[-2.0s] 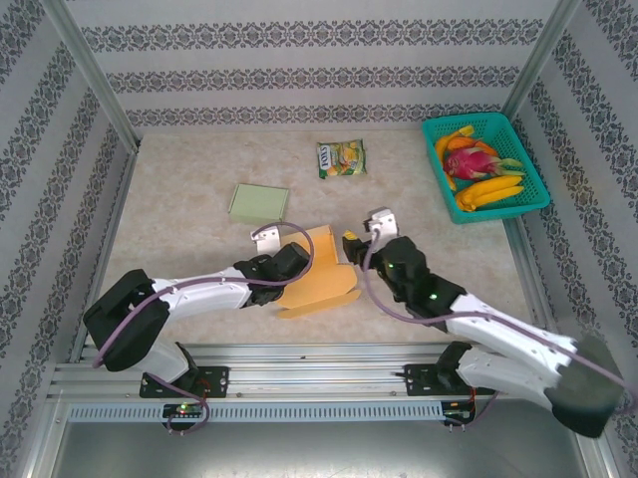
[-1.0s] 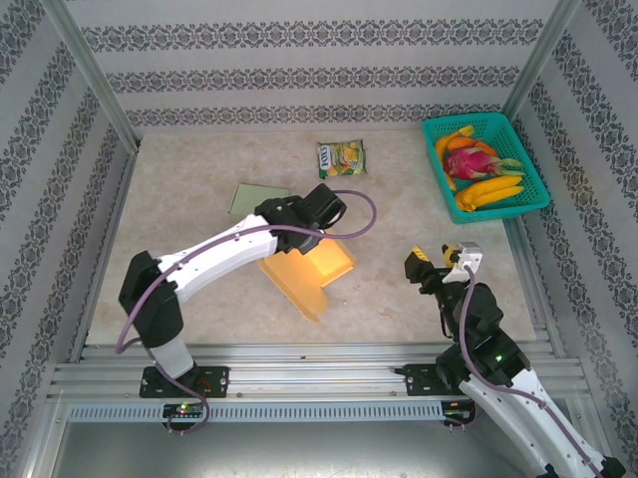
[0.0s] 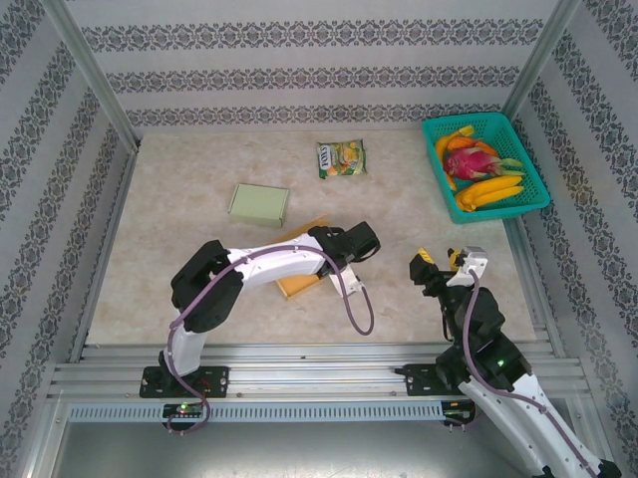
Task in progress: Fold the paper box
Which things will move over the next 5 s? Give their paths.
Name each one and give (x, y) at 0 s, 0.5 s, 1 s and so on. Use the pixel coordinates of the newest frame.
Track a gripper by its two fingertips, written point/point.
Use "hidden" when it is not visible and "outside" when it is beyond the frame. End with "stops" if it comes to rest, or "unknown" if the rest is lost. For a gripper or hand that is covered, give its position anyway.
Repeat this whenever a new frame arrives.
orange paper box: (304, 259) (306, 261) (305, 260) (304, 259) (304, 259) (315, 265) (321, 269) (319, 272) (316, 278) stops
robot's left gripper: (337, 253)/(321, 263) (342, 222)/(329, 255) (285, 193)/(307, 223) (299, 211)/(314, 237) (305, 227)/(309, 236) (312, 244)/(313, 245) (318, 248)/(318, 249) (316, 252)/(316, 253) (312, 259)/(312, 260) (309, 263)/(309, 264) (312, 257)/(312, 258)
robot's right gripper: (421, 249)/(448, 250) (420, 250)/(447, 251) (395, 254)/(422, 252) (372, 242)/(397, 235) (359, 221)/(371, 212) (354, 233)/(360, 219) (347, 248)/(349, 232) (342, 260)/(341, 243) (338, 269)/(334, 252) (333, 269)/(331, 252) (341, 275)/(338, 253)

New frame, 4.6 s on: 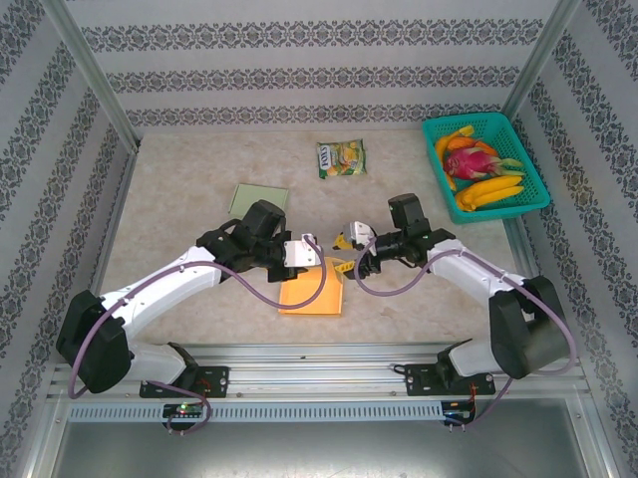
orange paper box: (312, 285) (316, 280) (321, 276) (325, 272) (324, 274) (323, 275) (321, 277) (323, 271) stops
robot's left gripper: (310, 262)/(310, 263) (312, 253)/(312, 254) (315, 251)/(315, 252) (317, 250)/(317, 251) (319, 249)/(319, 250) (317, 253)/(317, 254) (314, 255)/(314, 256) (302, 238)/(309, 259) (233, 212)/(267, 204) (262, 232)/(290, 212) (278, 243)/(300, 225)
robot's right gripper: (334, 269)/(333, 250) (341, 277)/(338, 255) (357, 260)/(356, 236) (366, 249)/(368, 224) (355, 258)/(355, 235) (339, 267)/(337, 247) (333, 259)/(333, 259) (339, 254)/(339, 254) stops

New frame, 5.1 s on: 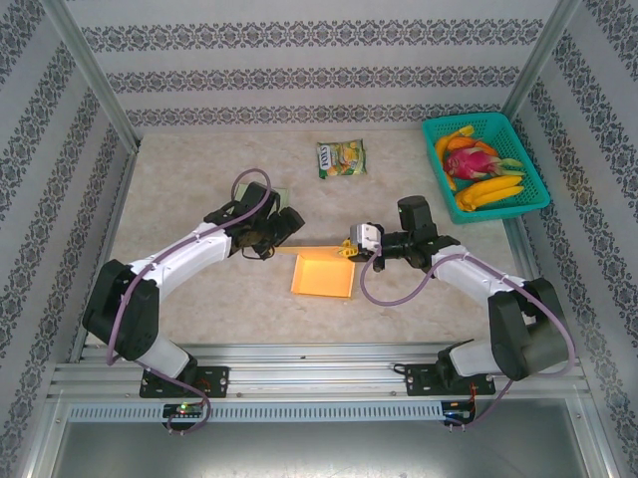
orange paper box: (322, 270) (320, 272) (317, 275) (314, 281) (313, 285) (312, 288) (311, 287) (309, 286) (305, 284) (303, 279) (304, 277)
robot's left gripper: (278, 245)/(299, 227) (284, 260)/(304, 243) (287, 261)/(304, 245) (278, 270)/(294, 256) (282, 275)/(298, 262) (276, 273)/(292, 260) (272, 278)/(289, 264) (262, 285)/(284, 267) (248, 293)/(271, 273) (239, 296)/(266, 280) (243, 280)/(272, 269)
robot's right gripper: (340, 251)/(340, 251) (338, 254)/(338, 254) (337, 258)/(337, 258) (336, 273)/(338, 256) (347, 280)/(355, 258) (360, 277)/(375, 258) (331, 266)/(350, 257) (320, 276)/(340, 267) (321, 283)/(341, 273) (315, 280)/(334, 268) (317, 277)/(336, 266)

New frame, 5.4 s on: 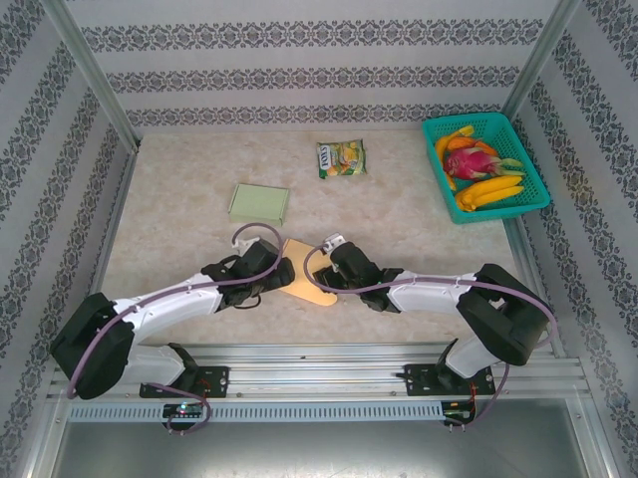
robot's left gripper: (255, 278)/(285, 270) (265, 263)/(299, 257) (266, 269)/(300, 261) (273, 274)/(301, 261) (277, 275)/(302, 260) (278, 280)/(302, 260) stops
robot's right gripper: (321, 272)/(339, 261) (321, 270)/(340, 260) (321, 269)/(340, 259) (320, 264)/(338, 256) (320, 260)/(339, 253) (319, 259)/(338, 252) (317, 258)/(337, 252) (313, 273)/(332, 265) (329, 285)/(345, 281) stops

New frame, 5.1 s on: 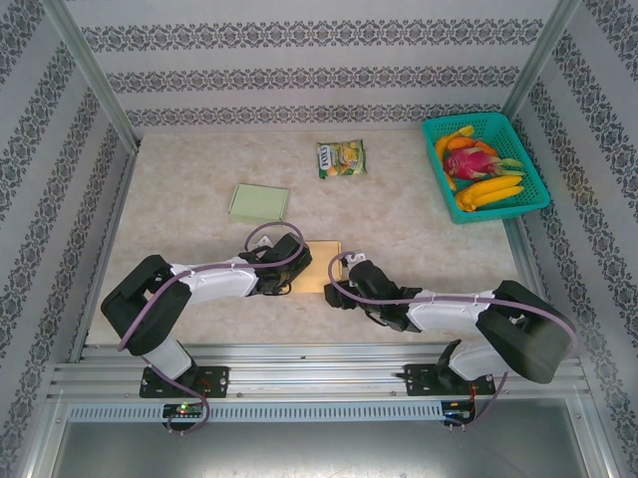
robot's left gripper: (281, 280)/(301, 261) (281, 280)/(301, 261) (281, 280)/(301, 261) (281, 280)/(301, 261) (281, 280)/(301, 261) (281, 279)/(301, 260) (281, 277)/(301, 258) (284, 291)/(309, 273) (264, 268)/(297, 256) (284, 248)/(314, 247) (306, 250)/(332, 251)
robot's right gripper: (328, 289)/(344, 285) (325, 292)/(340, 288) (327, 292)/(341, 289) (328, 291)/(342, 287) (330, 288)/(343, 284) (326, 282)/(343, 277) (324, 273)/(343, 268) (339, 267)/(357, 265) (357, 263)/(357, 263) (349, 267)/(349, 267) (347, 265)/(347, 265)

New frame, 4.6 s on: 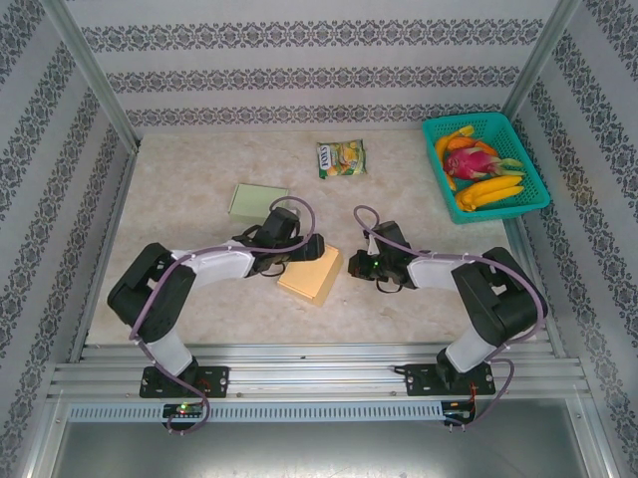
robot's left gripper: (289, 246)/(318, 245) (308, 251)/(333, 252) (312, 254)/(337, 253) (307, 250)/(336, 248) (286, 266)/(316, 261) (291, 280)/(321, 278) (294, 290)/(325, 287) (295, 292)/(327, 287) (293, 290)/(325, 285) (279, 274)/(311, 266) (296, 253)/(328, 248)
robot's right gripper: (350, 267)/(350, 267) (347, 265)/(347, 265) (346, 263)/(346, 263) (350, 258)/(350, 258) (359, 284)/(359, 284) (346, 313)/(346, 313) (335, 308)/(335, 308) (331, 307)/(331, 307) (335, 304)/(335, 304) (365, 283)/(365, 283) (346, 264)/(346, 264)

